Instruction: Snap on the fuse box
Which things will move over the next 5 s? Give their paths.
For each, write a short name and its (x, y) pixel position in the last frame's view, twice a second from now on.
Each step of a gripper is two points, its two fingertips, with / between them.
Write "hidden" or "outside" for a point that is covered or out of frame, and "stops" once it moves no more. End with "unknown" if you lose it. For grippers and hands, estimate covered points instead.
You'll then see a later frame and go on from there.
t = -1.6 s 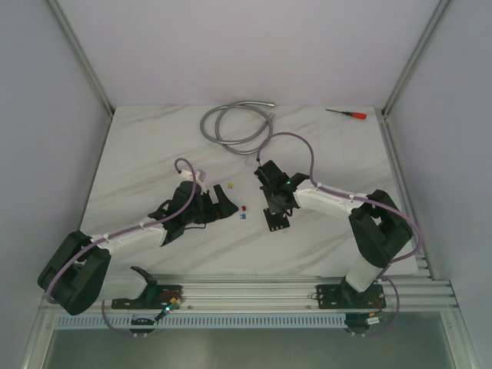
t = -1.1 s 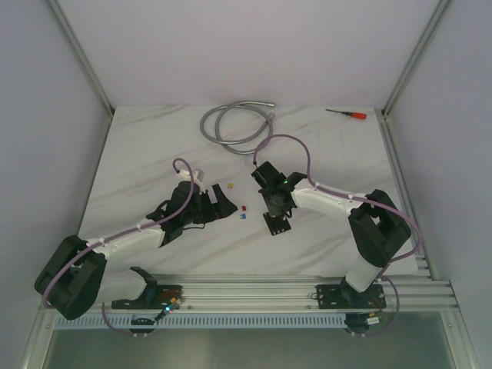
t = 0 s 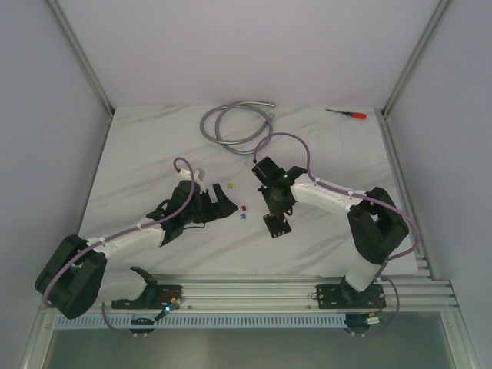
orange blade fuse: hidden hidden hidden hidden hidden (280, 176) (280, 176) (281, 178) (292, 195) (296, 201) (296, 201)
right gripper: (275, 215)/(280, 214) (275, 216)/(280, 215) (275, 216)/(280, 215) (274, 216)/(279, 215) (272, 197)/(284, 195) (273, 174)/(290, 172) (272, 172)/(287, 174) (276, 176)/(286, 178) (286, 195)/(297, 194) (290, 203)/(303, 201) (291, 202)/(304, 200)

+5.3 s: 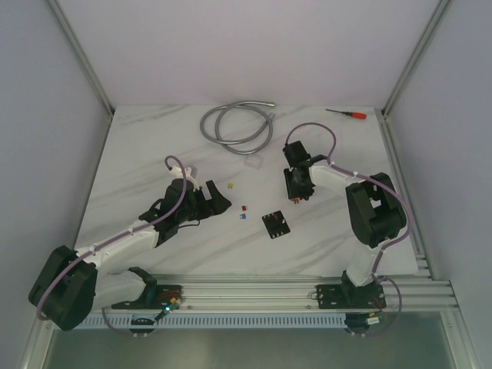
orange blade fuse: (296, 201) (296, 200) (292, 190) (279, 184) (272, 182) (267, 182) (262, 181) (258, 179) (257, 184) (262, 201) (263, 203)
left gripper: (231, 204)/(211, 181) (231, 204)/(211, 181) (241, 204)/(219, 181) (260, 195)/(234, 179) (265, 190)/(240, 176) (266, 187)/(243, 174) (265, 184)/(247, 172) (260, 182)/(250, 175) (258, 188)/(255, 184) (262, 204)/(260, 200) (264, 206)/(261, 202)
right gripper: (291, 199)/(302, 198) (293, 199)/(300, 198) (290, 189)/(294, 189) (277, 181)/(280, 185) (270, 179)/(273, 184) (266, 179)/(269, 183) (263, 178)/(267, 184) (266, 177)/(278, 189) (269, 179)/(279, 192) (268, 186)/(265, 197) (266, 196)/(264, 206)

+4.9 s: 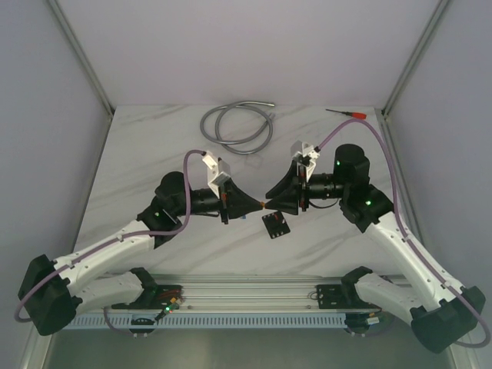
orange blade fuse: (263, 204) (264, 203) (265, 199) (276, 210) hidden hidden hidden hidden hidden hidden hidden
left gripper: (263, 208)/(261, 203) (264, 206)/(262, 202) (263, 203)/(259, 195) (250, 197)/(233, 183) (232, 190)/(208, 173) (225, 190)/(204, 172) stops
right gripper: (266, 195)/(265, 206) (265, 200)/(265, 205) (266, 197)/(266, 202) (274, 208)/(277, 210) (277, 220)/(281, 219) (272, 220)/(276, 219) stops

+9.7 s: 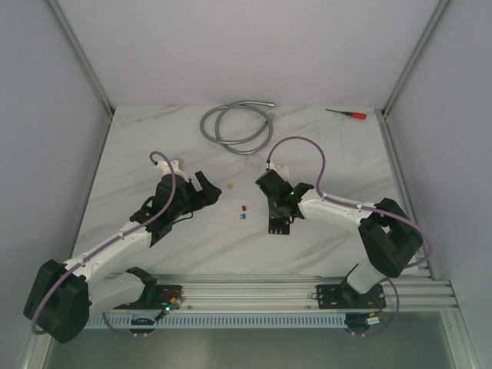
left gripper: (221, 191)/(200, 171) (221, 191)/(200, 171) (221, 191)/(200, 171) (221, 191)/(200, 171) (221, 191)/(200, 171) (211, 199)/(189, 177) stops
right gripper: (274, 214)/(279, 214) (275, 215)/(279, 214) (274, 215)/(280, 214) (269, 215)/(277, 214) (264, 215)/(274, 213) (242, 215)/(252, 213) (238, 219)/(248, 216) (244, 224)/(254, 220) stops

